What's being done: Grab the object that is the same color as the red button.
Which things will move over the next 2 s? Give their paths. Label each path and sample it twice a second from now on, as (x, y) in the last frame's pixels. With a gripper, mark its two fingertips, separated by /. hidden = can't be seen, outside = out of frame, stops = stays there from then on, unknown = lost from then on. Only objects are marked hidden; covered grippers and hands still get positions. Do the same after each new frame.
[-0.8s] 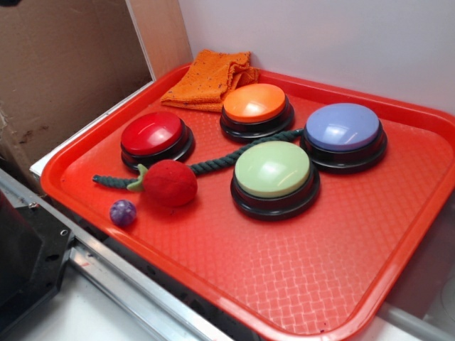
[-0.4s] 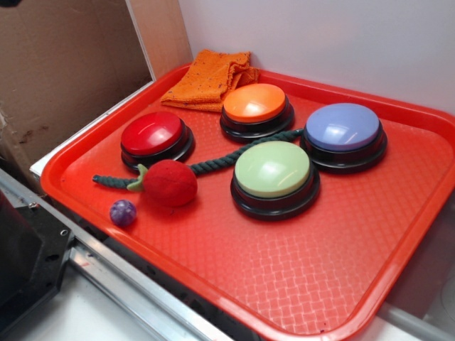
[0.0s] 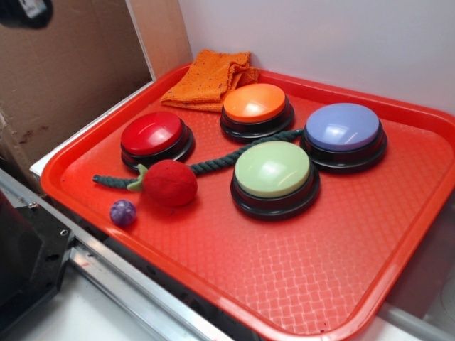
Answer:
red plush strawberry: (168, 183) (168, 183) (168, 183) (180, 178) (176, 179)
robot's right gripper: outside/(41, 22) (50, 104)/(114, 83) (114, 167)/(170, 143) (159, 186)/(212, 164) (166, 187)/(206, 170)

